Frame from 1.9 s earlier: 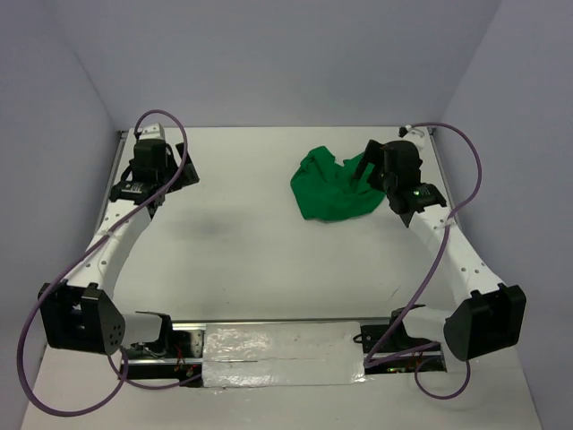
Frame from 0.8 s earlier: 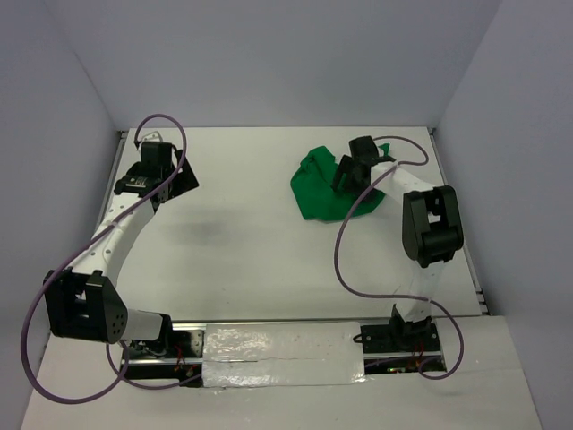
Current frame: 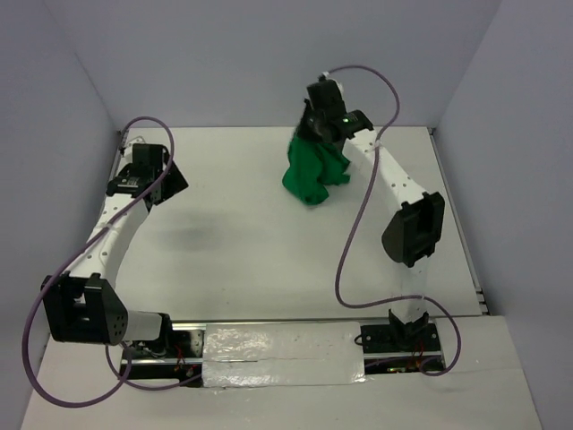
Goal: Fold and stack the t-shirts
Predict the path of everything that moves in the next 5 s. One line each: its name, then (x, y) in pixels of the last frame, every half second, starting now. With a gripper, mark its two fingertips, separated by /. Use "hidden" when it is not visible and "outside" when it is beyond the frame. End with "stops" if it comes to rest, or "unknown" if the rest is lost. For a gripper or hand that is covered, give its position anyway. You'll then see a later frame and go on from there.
green t-shirt: (315, 167) (243, 211) (257, 256) (263, 276) (263, 276) (263, 276) (263, 276) (286, 267) (291, 266) stops
robot's left gripper: (151, 200)/(178, 185) (121, 201)/(142, 178) (165, 211)/(189, 194) (180, 260)/(203, 242) (160, 269)/(178, 245) (151, 256)/(167, 231) (147, 244)/(164, 219) (160, 225)/(177, 201) (198, 242)/(221, 224) (219, 295)/(241, 282) (231, 287)/(231, 287)
robot's right gripper: (299, 133)/(299, 133) (304, 133)/(328, 139) (312, 205)/(339, 211) (265, 235)/(292, 229) (216, 269)/(241, 251) (201, 274)/(220, 258) (232, 254)/(232, 254) (345, 156)/(346, 156) (287, 188)/(316, 189) (249, 248)/(274, 238) (269, 233)/(269, 233)

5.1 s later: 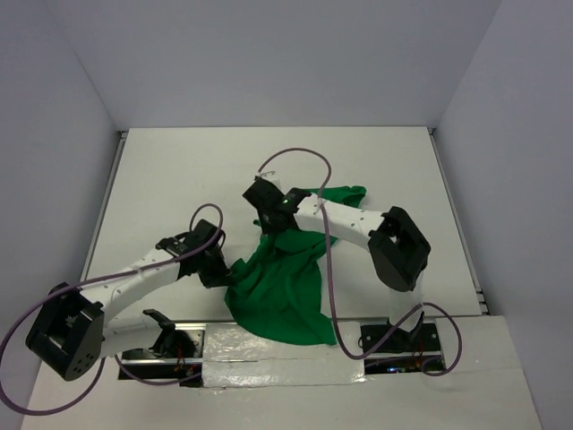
green t-shirt: (292, 265) (274, 154) (273, 176) (263, 194) (262, 194) (262, 193) (256, 193) (255, 193) (255, 193) (255, 192) (264, 146)
robot's left gripper: (231, 282)/(231, 282) (209, 98)/(209, 98) (189, 201)/(210, 186) (171, 190)/(191, 168) (187, 280)/(206, 258) (196, 248)/(196, 248) (167, 225)/(167, 225) (168, 228)/(168, 228) (167, 227)/(167, 227) (168, 225)/(168, 225) (138, 104)/(138, 104)
robot's right gripper: (272, 228)/(272, 228) (332, 62)/(332, 62) (344, 198)/(360, 201) (331, 181)/(354, 186) (321, 226)/(347, 232) (337, 250)/(357, 265) (329, 241)/(346, 254) (317, 253)/(338, 269) (305, 240)/(317, 257) (319, 245)/(319, 245) (378, 110)/(378, 110)

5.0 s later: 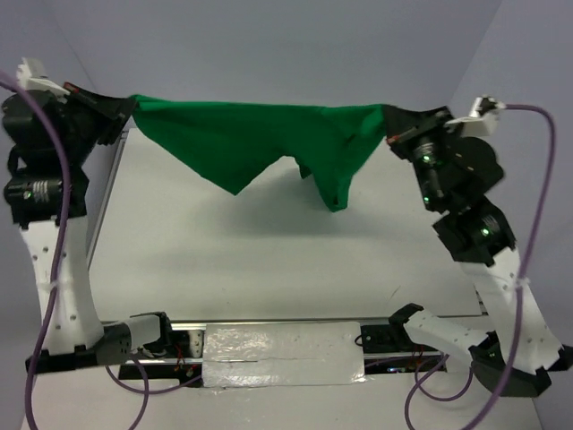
green t-shirt: (265, 143) (294, 192) (288, 231) (273, 243) (266, 238) (264, 234) (263, 236) (264, 240) stops
robot's left gripper: (134, 99)/(134, 99) (97, 98)/(97, 98) (141, 143)/(141, 143) (167, 197)/(167, 197) (153, 180)/(153, 180) (157, 191)/(157, 191) (155, 196)/(155, 196) (155, 197)/(155, 197) (145, 222)/(165, 202) (164, 200)/(185, 181) (158, 224)/(179, 206)
robot's right gripper: (387, 106)/(387, 106) (529, 106)/(529, 106) (463, 125)/(463, 125) (337, 143)/(337, 143) (308, 132)/(308, 132) (314, 157)/(314, 157) (321, 175)/(321, 175) (330, 192)/(330, 192) (329, 214)/(349, 219) (324, 183)/(340, 188) (321, 192)/(338, 198)

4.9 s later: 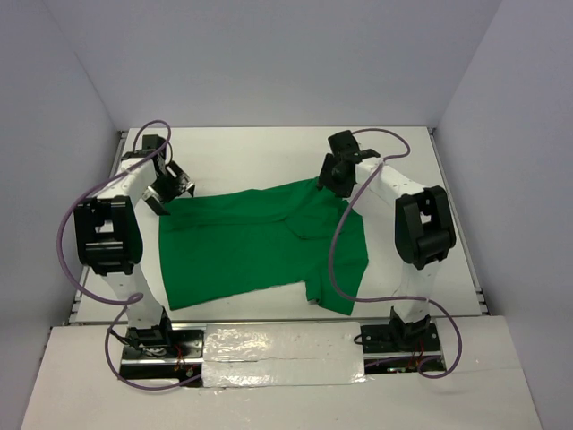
robot's left gripper: (169, 213)/(190, 196) (153, 233)/(165, 222) (159, 231)/(166, 223) (162, 230)/(166, 226) (158, 228)/(164, 221) (158, 230)/(166, 221) (162, 227)/(162, 227) (160, 218)/(160, 218) stops
robot's right gripper: (319, 189)/(335, 195) (323, 197)/(340, 203) (323, 199)/(340, 205) (323, 200)/(340, 206) (325, 206)/(341, 212) (325, 206)/(341, 212) (325, 206)/(341, 212) (333, 219)/(348, 224) (338, 226)/(347, 229) (340, 228)/(345, 230) (346, 224)/(346, 224)

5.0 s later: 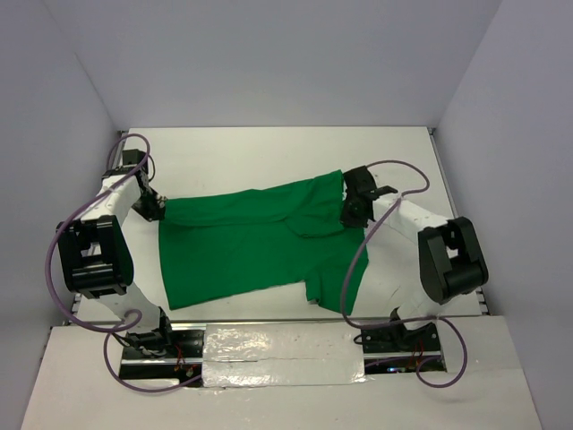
green t-shirt: (265, 242) (265, 242) (265, 243) (265, 243) (265, 243) (264, 242) (261, 237) (261, 218) (262, 211) stops
robot's left gripper: (160, 218)/(160, 218) (158, 211)/(158, 211) (156, 223)/(162, 218) (170, 200)/(192, 184) (183, 217)/(203, 203) (182, 220)/(202, 206) (171, 222)/(189, 207) (177, 197)/(194, 182) (179, 180)/(196, 162) (142, 202)/(165, 181) (158, 265)/(176, 247)
robot's right gripper: (346, 224)/(346, 224) (351, 220)/(351, 220) (349, 237)/(360, 239) (342, 210)/(352, 213) (331, 193)/(348, 198) (324, 182)/(339, 188) (331, 182)/(331, 182) (331, 165)/(331, 165) (328, 151)/(346, 164) (342, 146)/(366, 159) (324, 235)/(349, 243)

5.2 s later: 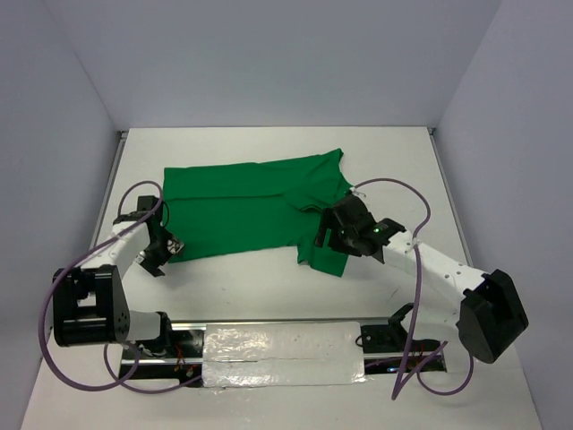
robot's left gripper: (163, 273)/(178, 257) (167, 267)/(174, 258) (165, 263)/(177, 248) (166, 259)/(172, 251) (170, 255)/(170, 255) (170, 258)/(170, 258) (172, 264)/(172, 264) (170, 244)/(170, 244) (171, 230)/(171, 230) (168, 225)/(168, 225) (167, 220)/(167, 220)
robot's right gripper: (316, 241)/(340, 248) (330, 249)/(354, 259) (335, 267)/(357, 280) (331, 264)/(353, 277) (328, 260)/(346, 273) (340, 270)/(340, 270) (351, 267)/(351, 267) (349, 230)/(349, 230) (344, 193)/(344, 193) (340, 180)/(340, 180) (340, 175)/(340, 175)

